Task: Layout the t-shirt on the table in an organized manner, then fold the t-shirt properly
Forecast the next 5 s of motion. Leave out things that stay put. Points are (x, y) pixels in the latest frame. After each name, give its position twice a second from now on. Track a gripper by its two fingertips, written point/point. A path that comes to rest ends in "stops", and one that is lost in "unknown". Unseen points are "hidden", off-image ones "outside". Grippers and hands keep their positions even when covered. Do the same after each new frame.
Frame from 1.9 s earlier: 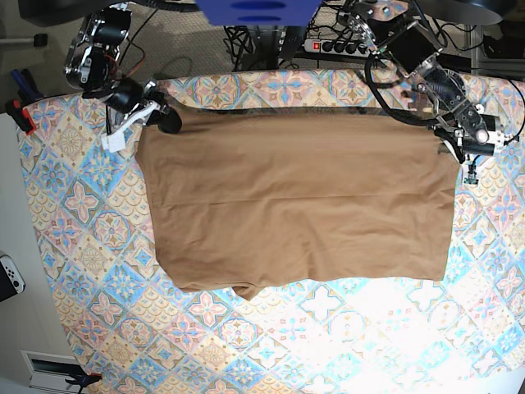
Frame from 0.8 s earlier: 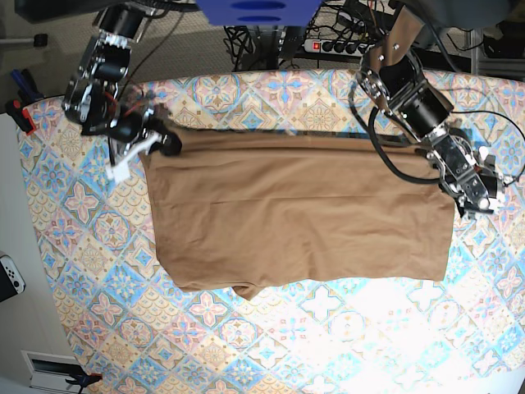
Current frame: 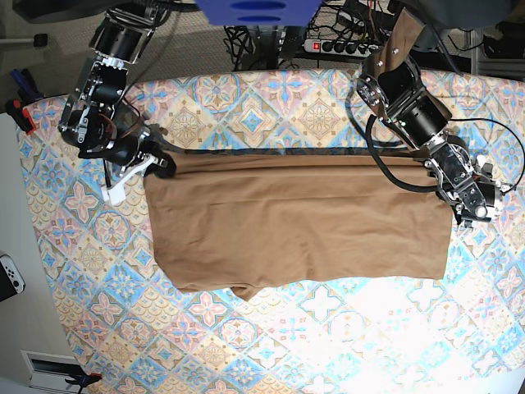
robot's left gripper: (471, 176)/(469, 176) (476, 185)/(474, 185) (467, 191)/(466, 191) (467, 189)/(465, 188) (465, 188)/(464, 188) (473, 190)/(462, 188) (485, 195)/(468, 193) (485, 195)/(468, 193) (485, 195)/(468, 193) (489, 187)/(471, 185) (494, 186)/(476, 184)
robot's right gripper: (173, 160)/(173, 160) (169, 175)/(168, 175) (174, 170)/(173, 170) (187, 185)/(187, 184) (187, 181)/(186, 181) (189, 182)/(182, 179) (174, 182)/(166, 179) (163, 178)/(155, 175) (168, 205)/(142, 197) (114, 191)/(92, 178) (144, 162)/(127, 147)

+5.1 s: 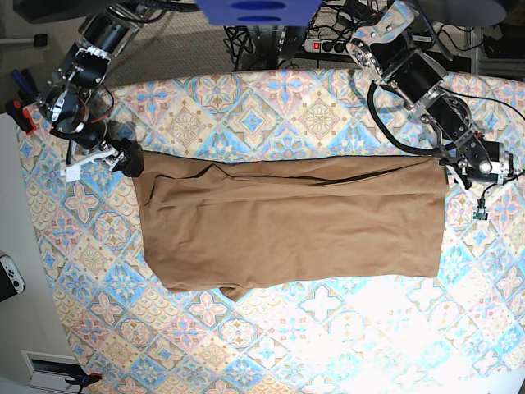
robot's left gripper: (494, 184)/(476, 182) (492, 181)/(474, 182) (479, 163)/(454, 167) (475, 165)/(452, 170) (455, 175)/(433, 179) (445, 174)/(443, 174) (445, 173)/(442, 174) stops
robot's right gripper: (144, 161)/(128, 146) (169, 163)/(152, 151) (169, 159)/(153, 148) (169, 155)/(153, 143) (182, 154)/(164, 145) (179, 139)/(179, 139) (188, 137)/(178, 133) (163, 137)/(153, 129) (157, 153)/(148, 144) (155, 164)/(145, 155) (151, 160)/(149, 158)

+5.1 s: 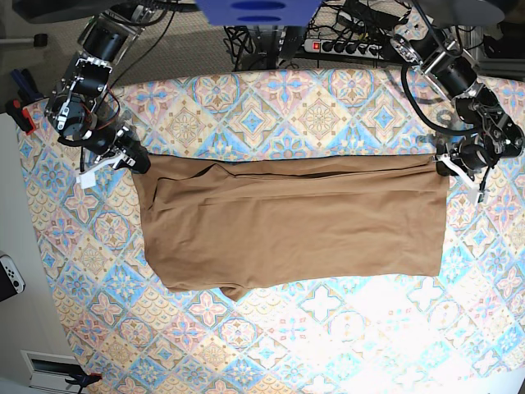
brown t-shirt: (289, 220) (295, 207) (301, 187) (299, 166) (299, 160) (295, 157) (290, 154) stops
robot's left gripper: (448, 174)/(446, 174) (455, 166)/(454, 166) (460, 143)/(458, 143) (465, 134)/(463, 134) (463, 124)/(461, 123) (451, 124)/(449, 124) (455, 123)/(452, 122) (464, 128)/(450, 125) (475, 140)/(460, 138) (488, 175)/(472, 175) (467, 198)/(450, 197)
robot's right gripper: (150, 159)/(150, 158) (153, 134)/(152, 134) (168, 115)/(167, 115) (149, 99)/(148, 99) (148, 98)/(147, 98) (137, 98)/(136, 98) (135, 94)/(134, 93) (136, 105)/(123, 100) (136, 106)/(123, 100) (123, 153)/(109, 147) (149, 204)/(131, 202)

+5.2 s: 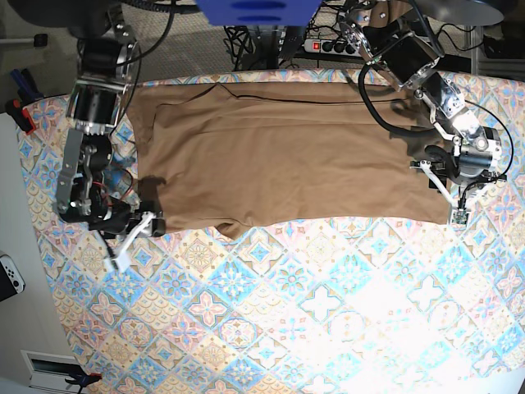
robot's left gripper: (461, 199)/(444, 197) (463, 197)/(446, 195) (462, 198)/(445, 196) (458, 195)/(442, 193) (454, 192)/(438, 190) stops
robot's right gripper: (160, 217)/(143, 216) (151, 211)/(136, 209) (150, 216)/(134, 215) (159, 225)/(158, 225) (162, 187)/(162, 187) (152, 163)/(152, 164) (167, 159)/(145, 166) (164, 214)/(142, 221) (167, 183)/(147, 190) (168, 181)/(149, 187) (178, 181)/(159, 189)

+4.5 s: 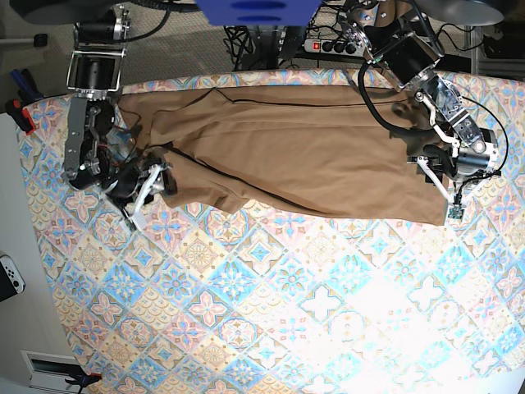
robot's left gripper: (455, 191)/(439, 189) (455, 191)/(439, 189) (455, 191)/(439, 189) (465, 213)/(448, 213) (474, 228)/(442, 227) (450, 230)/(422, 229) (466, 230)/(439, 229) (456, 219)/(430, 219) (439, 221)/(437, 221) (449, 218)/(447, 218) (450, 207)/(449, 206)
robot's right gripper: (168, 181)/(149, 187) (178, 181)/(159, 189) (170, 189)/(167, 190) (168, 193)/(168, 194) (168, 191)/(167, 191) (167, 191)/(167, 191) (167, 191)/(167, 191) (167, 193)/(167, 193) (166, 195)/(165, 195) (166, 208)/(165, 208) (158, 190)/(157, 190)

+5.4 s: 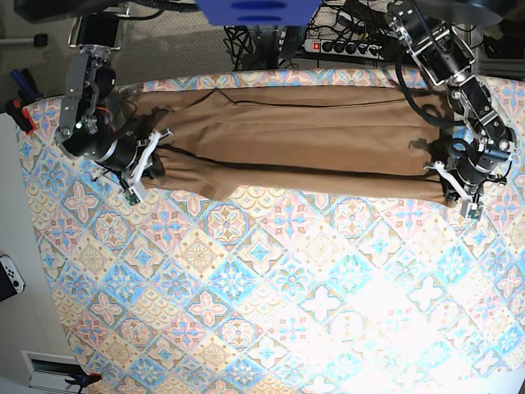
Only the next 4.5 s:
brown t-shirt: (292, 140) (291, 136) (290, 130) (288, 127) (287, 124) (285, 122) stops
robot's left gripper: (453, 204)/(452, 204) (456, 190)/(454, 190) (453, 181)/(451, 181) (452, 184)/(451, 184) (463, 166)/(462, 166) (463, 149)/(461, 149) (449, 141)/(448, 140) (457, 141)/(446, 138) (462, 144)/(428, 140) (477, 143)/(445, 141)
robot's right gripper: (154, 163)/(154, 163) (152, 169)/(151, 169) (154, 129)/(154, 129) (166, 154)/(165, 154) (141, 138)/(141, 138) (144, 116)/(143, 116) (143, 105)/(143, 105) (159, 101)/(144, 103) stops

